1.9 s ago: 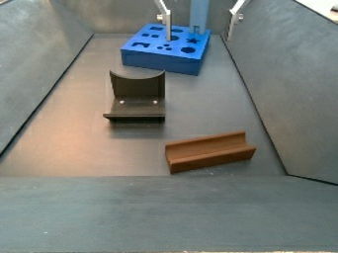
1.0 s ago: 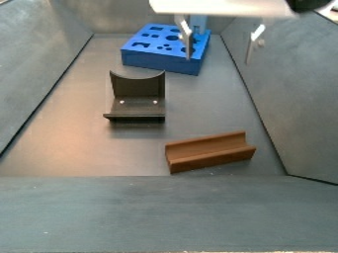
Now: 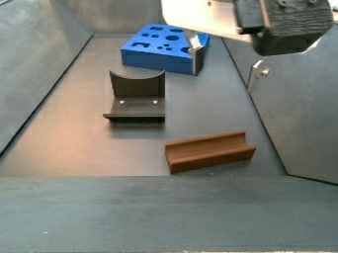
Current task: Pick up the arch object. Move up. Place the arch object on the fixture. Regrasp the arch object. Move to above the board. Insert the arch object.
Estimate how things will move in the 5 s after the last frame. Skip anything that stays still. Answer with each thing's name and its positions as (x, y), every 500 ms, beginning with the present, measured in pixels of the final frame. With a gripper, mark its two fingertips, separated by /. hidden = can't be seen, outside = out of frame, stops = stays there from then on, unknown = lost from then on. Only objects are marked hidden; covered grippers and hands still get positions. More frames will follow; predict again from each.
brown arch block: (210, 152) (210, 152) (209, 151) (209, 148) (208, 145) (208, 143) (207, 141) (206, 138) (209, 120) (210, 97) (218, 64)
gripper: (199, 72)/(246, 88) (186, 92)/(225, 115) (184, 112)/(217, 140) (174, 127)/(196, 159) (171, 138)/(188, 170) (175, 146)/(183, 160) (176, 144)/(183, 159) (173, 143)/(180, 158) (174, 124)/(182, 139) (173, 103)/(183, 118) (175, 69)/(187, 82)

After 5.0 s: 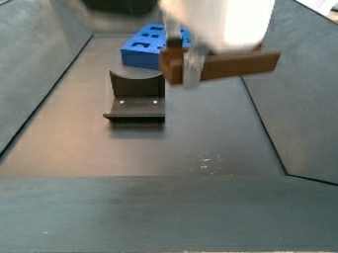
brown arch block: (218, 64) (198, 41) (178, 19) (160, 11) (143, 14) (133, 17) (134, 38) (136, 66) (137, 78) stops
gripper: (175, 69)/(187, 82) (160, 43)/(175, 52) (150, 24)/(168, 30) (148, 20)/(168, 24) (133, 33)/(155, 35) (122, 33)/(144, 33) (125, 46)/(146, 45) (128, 81)/(146, 81) (121, 104)/(151, 104) (113, 87)/(152, 87) (107, 59)/(151, 59)

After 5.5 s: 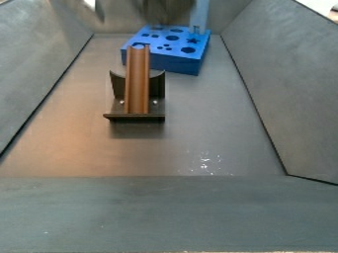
gripper: (104, 17)/(149, 15) outside outside outside outside outside stops

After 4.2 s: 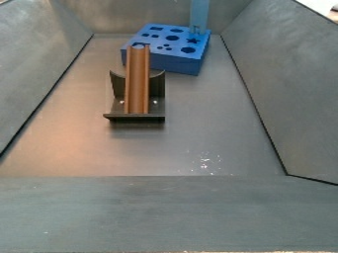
brown arch block: (137, 80) (137, 80) (137, 80) (137, 80) (137, 80) (138, 79) (141, 71) (145, 47) (149, 24) (154, 5) (171, 1)
gripper: outside outside outside outside (118, 33)/(159, 29) (119, 59)/(157, 55) (132, 58)/(149, 56) (134, 32)/(152, 29) (131, 2)/outside outside outside

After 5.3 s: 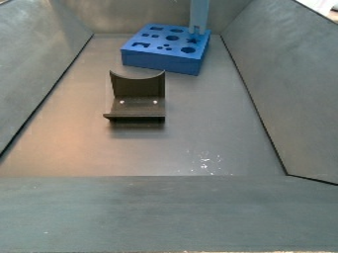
brown arch block: hidden hidden hidden hidden hidden (161, 1) (158, 3) (154, 7) (150, 11) (145, 15) (140, 17)

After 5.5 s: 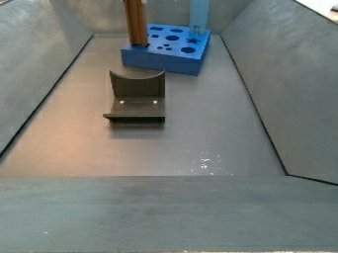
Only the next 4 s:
brown arch block: (136, 19) (137, 20) (136, 20) (134, 19) (136, 19) (139, 18) (137, 20) (139, 23) (143, 29)
gripper: outside/(140, 1) (129, 1)/(142, 2) (131, 1)/(145, 2) (124, 1)/(137, 3) (126, 1)/(140, 3) outside/(145, 1) (128, 0)/(141, 2) (130, 6)/(144, 7) (136, 20)/(148, 22)

